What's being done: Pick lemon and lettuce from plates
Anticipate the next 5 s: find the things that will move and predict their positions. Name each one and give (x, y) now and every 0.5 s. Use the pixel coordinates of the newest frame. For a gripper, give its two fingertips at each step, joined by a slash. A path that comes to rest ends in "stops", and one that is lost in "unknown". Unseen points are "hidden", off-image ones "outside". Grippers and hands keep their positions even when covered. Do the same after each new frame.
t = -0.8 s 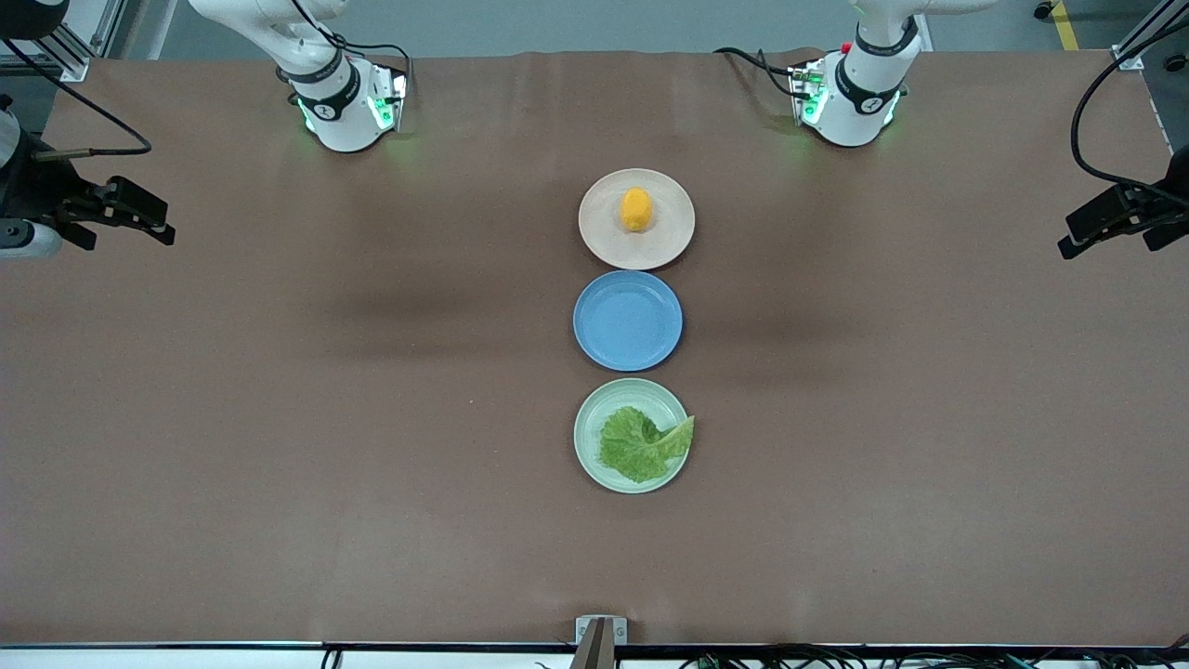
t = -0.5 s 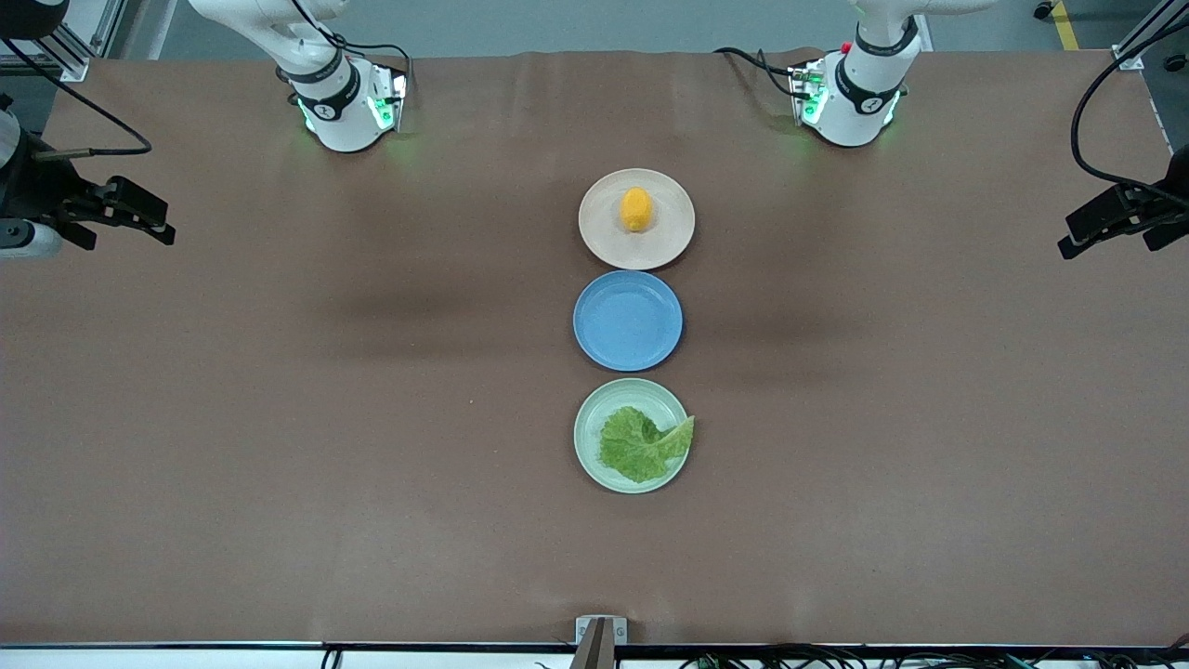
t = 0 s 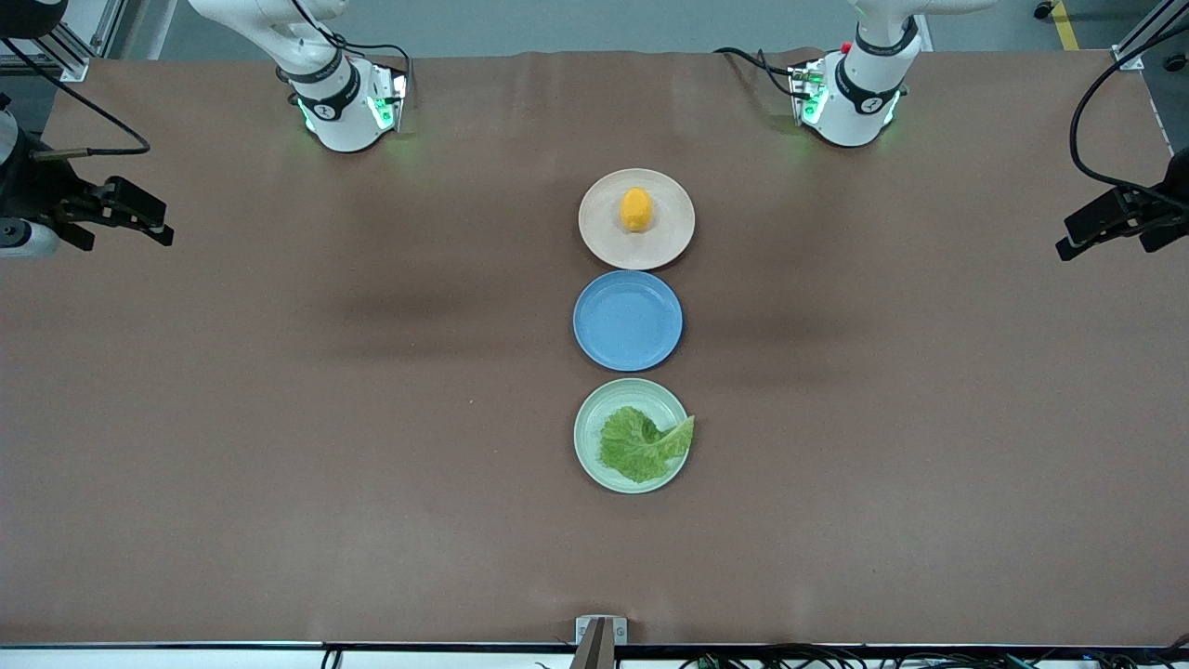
yellow lemon: (635, 210) (635, 210) (635, 210) (635, 210) (635, 210) (635, 210) (635, 210) (635, 210) (635, 210) (634, 212) (614, 221)
robot's left gripper: (1063, 254)/(1141, 246) (922, 303)/(989, 291) (777, 370)/(833, 348) (676, 438)/(707, 395) (652, 469)/(662, 420) (642, 462)/(650, 415) (637, 455)/(647, 410) (632, 451)/(643, 408) (630, 445)/(639, 410) (629, 436)/(634, 420) (627, 436)/(629, 428)
robot's right gripper: (95, 244)/(168, 239) (87, 243)/(161, 238) (138, 285)/(206, 278) (282, 258)/(342, 257) (473, 207)/(531, 218) (568, 187)/(620, 197) (603, 201)/(649, 210) (611, 195)/(655, 204) (615, 205)/(657, 214) (615, 209)/(652, 216) (612, 221)/(642, 229)

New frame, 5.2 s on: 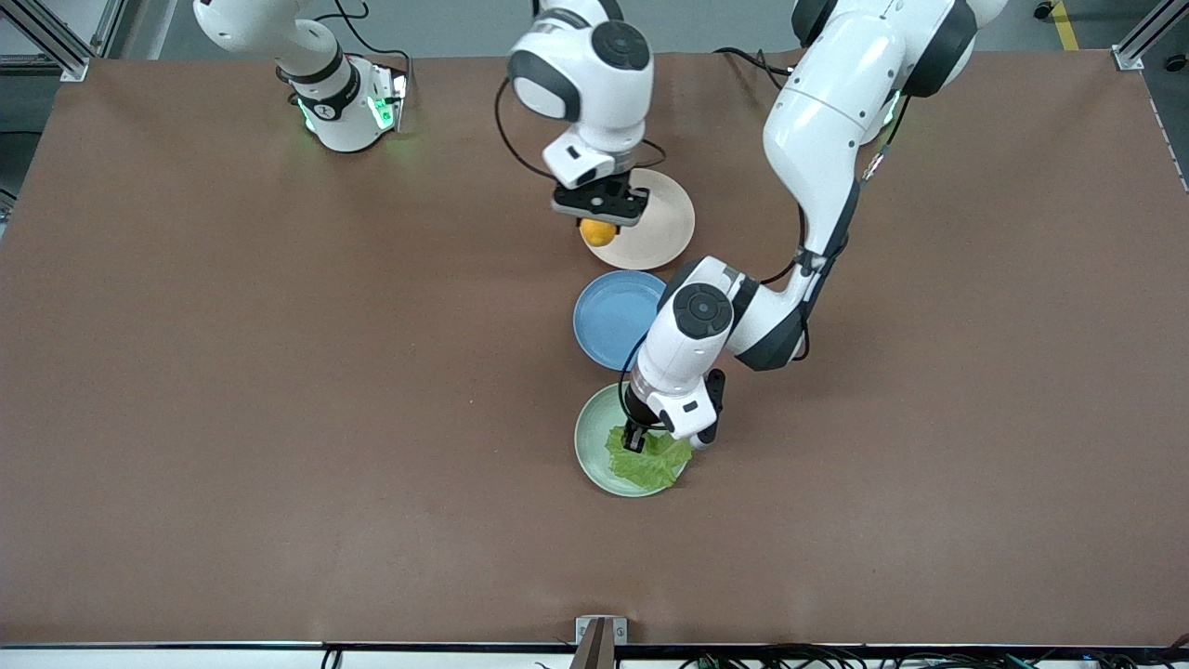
yellow lemon: (598, 227) (504, 270) (409, 314) (320, 355) (328, 352) (336, 349) stops
green lettuce leaf: (648, 455) (715, 429) (782, 404) (845, 379) (842, 377) stops
robot's left gripper: (626, 440)/(628, 433) (700, 448)/(701, 441) (793, 389)/(794, 381) (825, 365)/(827, 357) (831, 362)/(842, 337) (847, 367)/(872, 330) (865, 362)/(897, 328) (945, 318)/(998, 302) (1026, 263)/(1090, 255) (1040, 233)/(1113, 229) (1045, 234)/(1117, 230)
robot's right gripper: (582, 224)/(617, 230) (432, 300)/(471, 304) (301, 352)/(339, 351) (302, 354)/(335, 353) (301, 361)/(333, 359) (322, 354)/(353, 352) (308, 356)/(351, 351) (242, 358)/(298, 352) (150, 336)/(214, 333) (129, 329)/(197, 326) (118, 297)/(188, 294)

